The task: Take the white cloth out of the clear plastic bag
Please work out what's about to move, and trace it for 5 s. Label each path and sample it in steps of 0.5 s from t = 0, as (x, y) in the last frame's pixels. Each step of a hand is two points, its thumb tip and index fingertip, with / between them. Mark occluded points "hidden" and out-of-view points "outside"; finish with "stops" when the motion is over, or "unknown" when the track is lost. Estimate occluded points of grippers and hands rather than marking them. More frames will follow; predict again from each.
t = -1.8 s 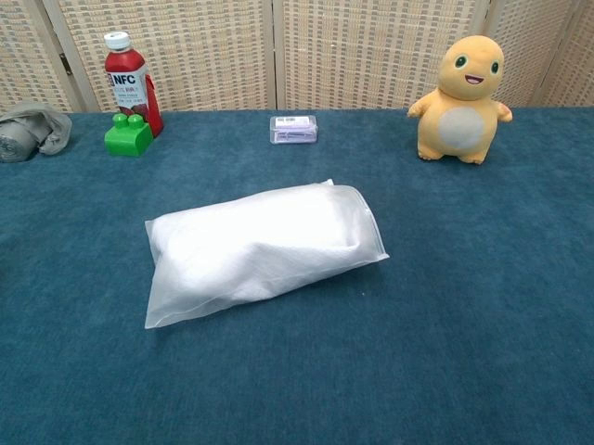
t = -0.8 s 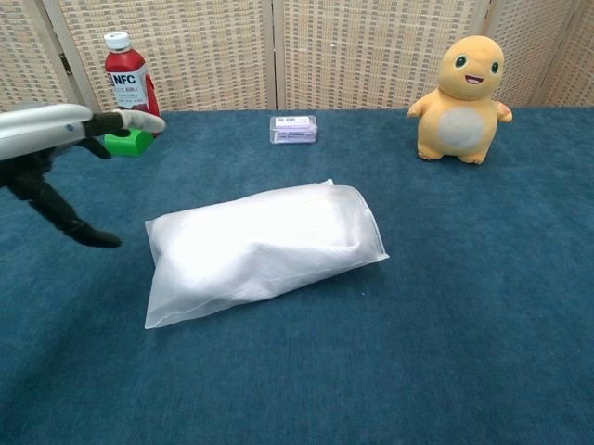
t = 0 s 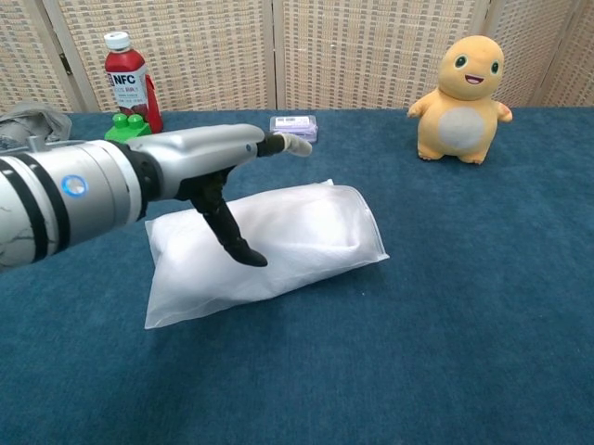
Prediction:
clear plastic bag: (260, 248) (260, 248) (248, 246) (248, 246) (249, 248) (249, 244) (251, 231) (253, 215) (254, 197) (261, 181) (270, 176)
white cloth: (263, 243) (263, 243) (259, 242) (259, 242) (260, 244) (260, 239) (262, 225) (265, 207) (266, 188) (274, 171) (285, 165)
left robot hand: (265, 263)/(309, 151) (250, 281)/(294, 182) (204, 269)/(242, 176) (205, 271)/(242, 181) (215, 274)/(253, 195) (223, 268)/(254, 197) (234, 252)/(258, 189) (241, 235)/(258, 174) (240, 220)/(254, 155) (248, 208)/(259, 136) (258, 203)/(267, 126)
right robot hand: outside outside outside outside outside outside outside outside (583, 163)/(548, 84) (521, 156)/(488, 82) (454, 147)/(422, 79)

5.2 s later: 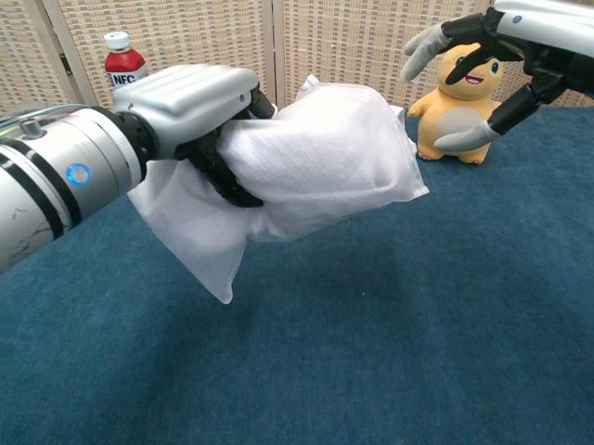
clear plastic bag: (274, 175) (273, 165) (273, 167) (274, 173) (274, 174) (275, 174) (266, 183) (267, 196) (290, 204) (319, 193) (355, 194)
white cloth: (289, 164) (288, 154) (288, 156) (288, 162) (288, 163) (287, 162) (279, 172) (280, 184) (303, 190) (333, 181) (369, 183)
left robot hand: (262, 203)/(269, 124) (262, 193)/(269, 113) (263, 195)/(270, 113) (263, 202)/(269, 121) (262, 203)/(268, 122) (263, 203)/(270, 121) (253, 213)/(259, 133) (233, 229)/(252, 145) (213, 242)/(260, 140) (215, 251)/(251, 180) (232, 274)/(267, 211)
right robot hand: (436, 145)/(405, 79) (406, 151)/(377, 81) (396, 157)/(361, 82) (395, 157)/(357, 88) (384, 166)/(342, 98) (367, 163)/(333, 102) (357, 152)/(333, 103) (355, 142)/(342, 106) (359, 139)/(354, 110) (390, 131)/(386, 104) (434, 141)/(431, 113)

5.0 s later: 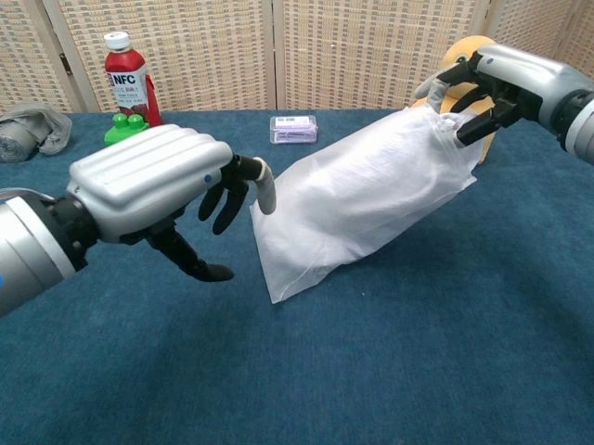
clear plastic bag: (355, 194) (358, 196) (359, 198) (364, 200) (368, 206) (369, 210) stops
white cloth: (369, 183) (372, 186) (374, 188) (379, 191) (384, 198) (385, 203) (383, 202) (386, 207) stops
left robot hand: (232, 274)/(267, 211) (271, 292)/(307, 235) (276, 302)/(311, 249) (279, 309)/(309, 261) (275, 304)/(301, 257) (272, 300)/(295, 256) (278, 300)/(295, 260) (279, 301)/(294, 262) (282, 293)/(295, 254) (277, 289)/(289, 253) (272, 285)/(284, 249)
right robot hand: (434, 141)/(431, 113) (437, 147)/(434, 118) (440, 150)/(436, 121) (445, 156)/(442, 128) (451, 168)/(448, 140) (453, 174)/(450, 146) (451, 173)/(448, 146) (456, 182)/(454, 155) stops

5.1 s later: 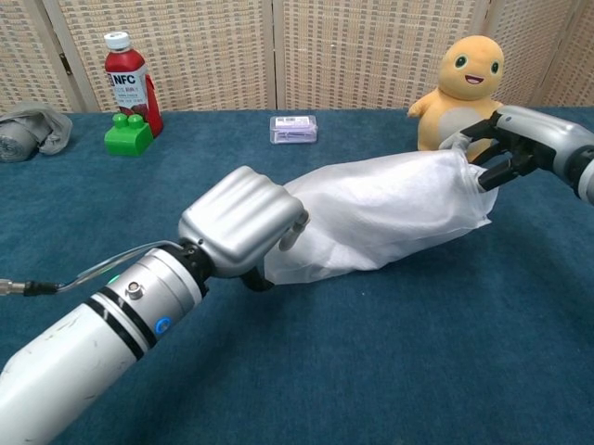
clear plastic bag: (370, 212) (370, 213) (373, 213) (375, 209) (348, 183) (284, 175) (232, 190) (224, 191) (219, 206) stops
white cloth: (386, 208) (386, 209) (386, 209) (393, 201) (405, 166) (453, 136) (489, 149) (483, 167) (470, 202) stops
left robot hand: (271, 285)/(283, 248) (277, 280)/(285, 255) (284, 261)/(290, 253) (279, 251)/(286, 245) (238, 215)/(244, 210) (166, 185)/(172, 179) (118, 183)/(132, 154) (106, 197)/(138, 115) (76, 182)/(107, 69) (18, 145)/(41, 60) outside
right robot hand: (458, 184)/(455, 157) (456, 186)/(453, 159) (452, 188)/(447, 161) (461, 174)/(459, 148) (479, 132)/(481, 106) (515, 76)/(519, 49) (540, 62)/(536, 31) (525, 77)/(509, 32) (542, 79)/(532, 16) (564, 59)/(559, 41) outside

